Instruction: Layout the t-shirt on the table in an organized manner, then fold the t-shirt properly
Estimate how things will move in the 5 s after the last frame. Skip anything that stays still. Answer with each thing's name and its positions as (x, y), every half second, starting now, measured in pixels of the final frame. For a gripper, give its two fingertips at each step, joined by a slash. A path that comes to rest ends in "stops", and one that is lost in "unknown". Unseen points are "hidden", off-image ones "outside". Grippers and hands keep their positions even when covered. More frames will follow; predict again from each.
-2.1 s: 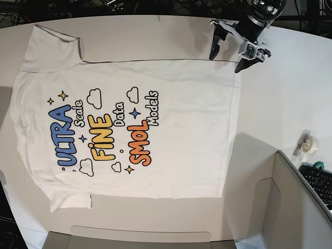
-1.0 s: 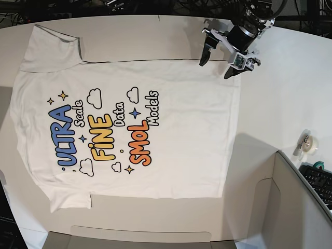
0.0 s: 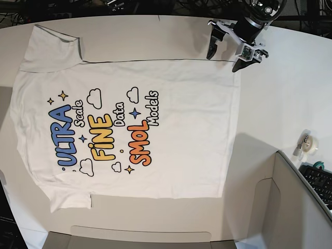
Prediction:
robot's left gripper: (236, 63)/(215, 53) (246, 54)/(225, 44) (250, 39)/(228, 28) (257, 17)/(235, 7) (257, 0)/outside outside outside outside outside outside outside

